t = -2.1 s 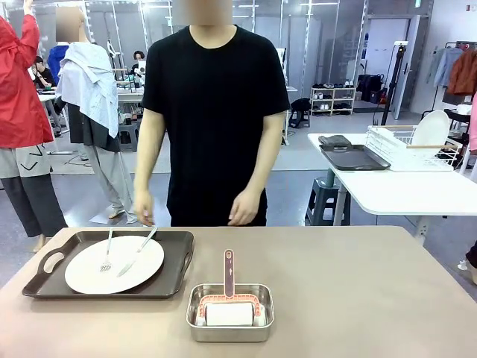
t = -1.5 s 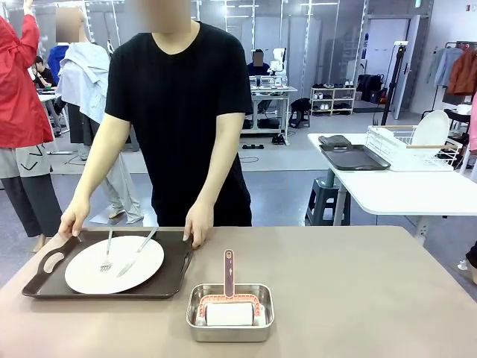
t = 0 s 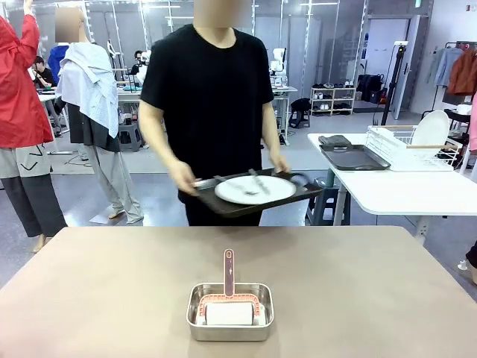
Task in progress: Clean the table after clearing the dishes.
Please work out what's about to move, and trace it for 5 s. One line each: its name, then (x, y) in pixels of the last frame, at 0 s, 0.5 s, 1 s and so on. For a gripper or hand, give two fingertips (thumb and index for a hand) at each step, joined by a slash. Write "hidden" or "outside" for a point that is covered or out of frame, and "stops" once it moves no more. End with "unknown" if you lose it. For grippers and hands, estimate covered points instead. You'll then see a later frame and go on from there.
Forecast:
dark serving tray: (255, 191) (336, 157) (351, 148) (355, 153) stops
white plate: (255, 189) (337, 156) (347, 145) (351, 150) (353, 154) stops
metal fork: (236, 186) (326, 157) (340, 148) (343, 152) (345, 156) (345, 156) (345, 156) (346, 151) (351, 124) (351, 113) (345, 109)
metal table knife: (259, 182) (331, 153) (339, 143) (343, 147) (347, 152) stops
dark gray cloth: (335, 141) (335, 141) hidden (335, 141) (335, 141) hidden hidden hidden (356, 103) (355, 104) (346, 102)
hand on the left: (198, 184)/(195, 194) (309, 169)/(300, 173) (346, 160)/(337, 165) (354, 159)/(348, 165) (352, 160)/(349, 167) (351, 157)/(348, 164) (351, 155)/(347, 161) (351, 147)/(347, 153) (355, 119)/(353, 126) (350, 109)/(349, 115) (344, 105)/(344, 111)
hand on the right: (277, 171)/(285, 172) (313, 142)/(320, 141) (311, 136)/(315, 134) outside outside outside outside outside (347, 100)/(357, 104) (345, 101)/(356, 105) (336, 100)/(346, 103)
robot's left gripper: outside outside (67, 160)/(59, 171) (120, 192)/(112, 194) (121, 191)/(113, 193) (160, 191)/(160, 186) (202, 200)/(208, 197) (223, 222)/(226, 219) (227, 239)/(228, 235) (231, 250)/(233, 246) (230, 259)/(231, 257)

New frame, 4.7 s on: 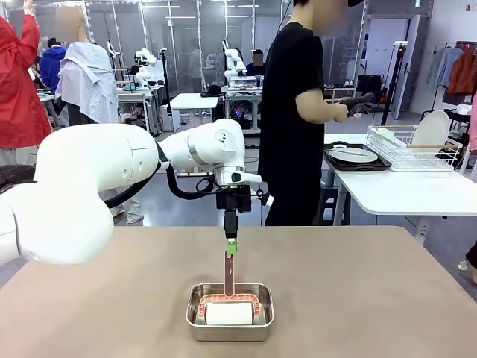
metal fork: (349, 113) (343, 107) (339, 114) (340, 116) (341, 118) (347, 116) (377, 120) (384, 133) (385, 138) stops
metal table knife: (347, 152) (347, 152) (347, 152) (347, 152) (347, 152) (347, 152) (347, 152) (347, 152) (347, 152) (344, 143) (339, 127)
dark gray cloth: (355, 105) (341, 99) (341, 109) (341, 112) (341, 115) (342, 113) (333, 117) (329, 122) (329, 126) (332, 126) (335, 125)
pink lint roller: (229, 294) (229, 294) (229, 294) (229, 294) (229, 294) (229, 293) (223, 260) (191, 219) (181, 224) (176, 236) (171, 247)
hand on the left: (347, 109)/(346, 115) (342, 102)/(343, 108) (338, 106)/(339, 113) (341, 107)/(341, 114) (342, 109)/(341, 115) (345, 106)/(344, 113) (379, 109)/(379, 116) (388, 122)/(387, 129) (359, 138)/(357, 144) (343, 136)/(341, 142) (341, 122)/(339, 129)
hand on the right: (344, 101)/(355, 106) (330, 98)/(340, 101) (329, 104)/(338, 108) (328, 106)/(338, 111) (328, 108)/(338, 114) outside outside outside outside outside (328, 110)/(336, 118)
robot's left gripper: (232, 255)/(234, 252) (226, 261)/(228, 259) (226, 269)/(228, 268) (227, 277)/(228, 276) (229, 279)/(230, 279) (231, 278)/(231, 278) (227, 254)/(226, 254) (189, 196)/(185, 198) (174, 217)/(169, 220) (174, 212)/(169, 215) (164, 232)/(159, 236)

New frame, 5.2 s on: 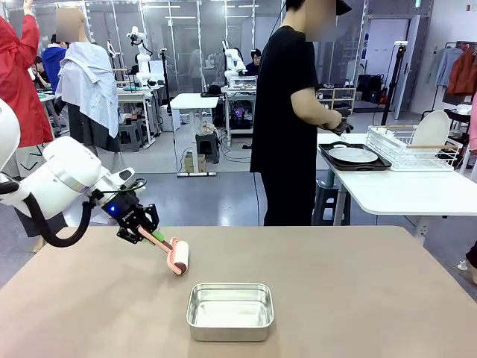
metal table knife: (338, 121) (337, 120) (344, 117) (346, 116) (347, 116) (354, 104) (376, 99) (385, 117) (382, 131) (380, 137) (380, 137)
dark gray cloth: (337, 124) (344, 122) (345, 120) (348, 119) (351, 118) (347, 112) (334, 115) (332, 119) (333, 119) (335, 121) (343, 120)
pink lint roller: (168, 251) (162, 252) (136, 254) (101, 256) (63, 257) (29, 252) (19, 232) (20, 223) (20, 224) (23, 220) (52, 195)
hand on the left: (340, 116)/(338, 123) (336, 117)/(334, 125) (345, 114)/(343, 121) (347, 114)/(345, 121) (347, 114)/(346, 121) (352, 107)/(352, 114) (376, 100)/(376, 107) (388, 106)/(387, 114) (375, 131)/(372, 138) (357, 155)/(352, 161) (358, 146)/(350, 152)
robot's left gripper: (161, 239)/(156, 243) (156, 243)/(151, 247) (127, 245)/(123, 249) (91, 246)/(86, 250) (54, 246)/(48, 249) (20, 244)/(12, 246) (10, 213)/(1, 214) (16, 208)/(7, 209) (15, 208)/(7, 209) (15, 208)/(7, 209) (40, 177)/(33, 175)

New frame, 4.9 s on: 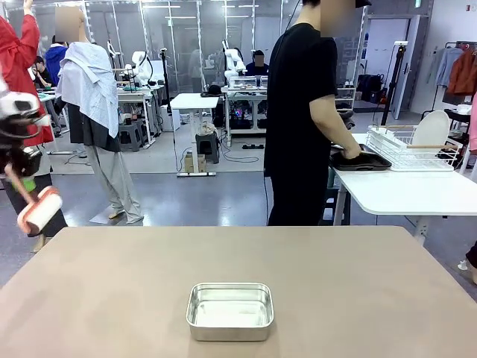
white plate: (350, 151) (345, 129) (352, 131) (349, 130) (354, 130) (354, 129) (350, 127) (349, 126) (363, 118) (388, 115) (403, 125)
dark gray cloth: (340, 120) (357, 118) (352, 120) (360, 122) (352, 120) (350, 123) (359, 127) (362, 122) (347, 133) (340, 130) (334, 132)
pink lint roller: (34, 204) (124, 161) (177, 215) (191, 233) (202, 253) (218, 281) (230, 291) (230, 292) (229, 289) stops
hand on the left: (360, 151)/(352, 157) (350, 125)/(345, 133) (355, 127)/(348, 135) (351, 125)/(345, 134) (355, 124)/(349, 133) (357, 121)/(352, 130) (353, 119)/(347, 128) (354, 117)/(347, 126) (370, 111)/(365, 122) (397, 105)/(395, 113) (412, 111)/(414, 115)
hand on the right: outside (353, 119)/(358, 114) (345, 116)/(352, 114) (353, 119)/(358, 117) (345, 113)/(353, 113) outside outside (354, 116)/(360, 114) outside outside outside
robot's left gripper: (29, 191)/(21, 190) (118, 150)/(115, 145) (184, 203)/(185, 196) (185, 212)/(186, 206) (201, 242)/(202, 235) (214, 264)/(217, 258) (231, 275)/(233, 269) (231, 277)/(233, 271) (230, 276)/(230, 271) (230, 277)/(232, 266) (231, 273)/(233, 253)

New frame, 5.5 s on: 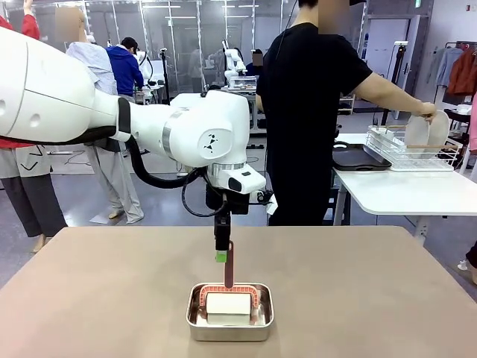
hand on the left: (428, 118)/(433, 117) (428, 129)/(433, 130) (366, 165)/(360, 174) (302, 186)/(307, 193) (317, 196)/(322, 201) (303, 194)/(310, 198) (304, 189)/(311, 192) (296, 188)/(304, 191) (270, 190)/(275, 194) (215, 196)/(212, 202) (170, 201)/(167, 207)
hand on the right: outside outside outside outside outside outside outside outside (304, 176)/(305, 181) (286, 186)/(286, 192) (256, 197)/(258, 203)
robot's left gripper: (221, 261)/(222, 240) (219, 259)/(220, 237) (222, 257)/(222, 237) (179, 179)/(167, 180) (56, 207)/(45, 224) outside outside outside stops

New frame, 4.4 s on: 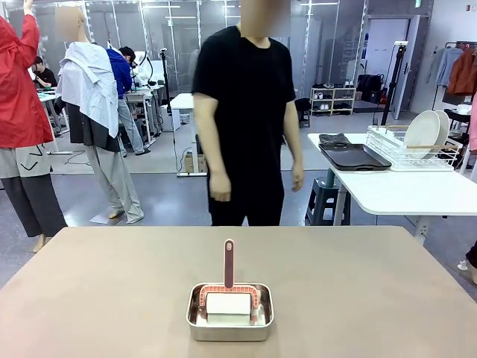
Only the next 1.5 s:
hand on the left: (227, 195)/(224, 201) (168, 200)/(165, 206) (175, 205)/(172, 211) (180, 208)/(177, 214)
hand on the right: (294, 183)/(294, 190) (256, 195)/(258, 201) (255, 205)/(257, 212) (255, 211)/(257, 218)

